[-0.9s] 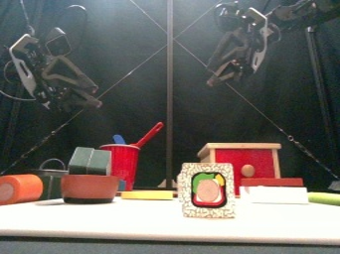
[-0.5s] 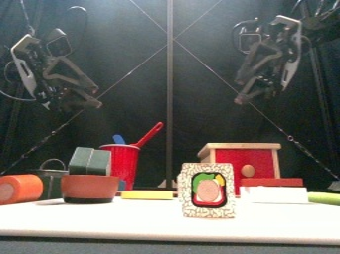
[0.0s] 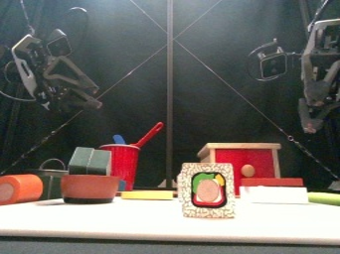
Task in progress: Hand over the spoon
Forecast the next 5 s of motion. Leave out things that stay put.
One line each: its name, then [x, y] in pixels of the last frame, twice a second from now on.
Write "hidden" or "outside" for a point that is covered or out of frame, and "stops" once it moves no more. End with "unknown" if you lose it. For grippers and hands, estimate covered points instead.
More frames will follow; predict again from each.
spoon with lime green handle: [337, 200] [337, 200] [337, 200] [337, 200] [336, 199] [332, 189] [313, 168] [264, 134] [224, 112] [213, 110] [210, 109]
robot's left gripper: [81, 91] [81, 96] [84, 99] [85, 99] [85, 99] [85, 99] [89, 96] [116, 100] [159, 97] [182, 96] [196, 100]
robot's right gripper: [319, 107] [320, 140] [326, 157] [326, 171] [325, 185] [324, 180] [293, 128] [251, 100] [223, 78] [220, 85] [218, 82]

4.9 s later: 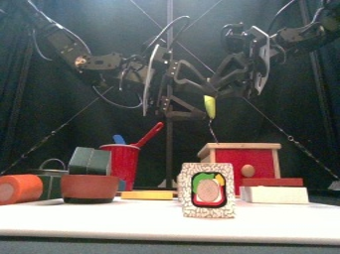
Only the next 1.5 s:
spoon with lime green handle: [210, 109] [210, 109] [199, 111] [191, 113]
robot's left gripper: [194, 98] [198, 104] [193, 105] [172, 105]
robot's right gripper: [218, 82] [217, 83] [218, 80] [228, 76]

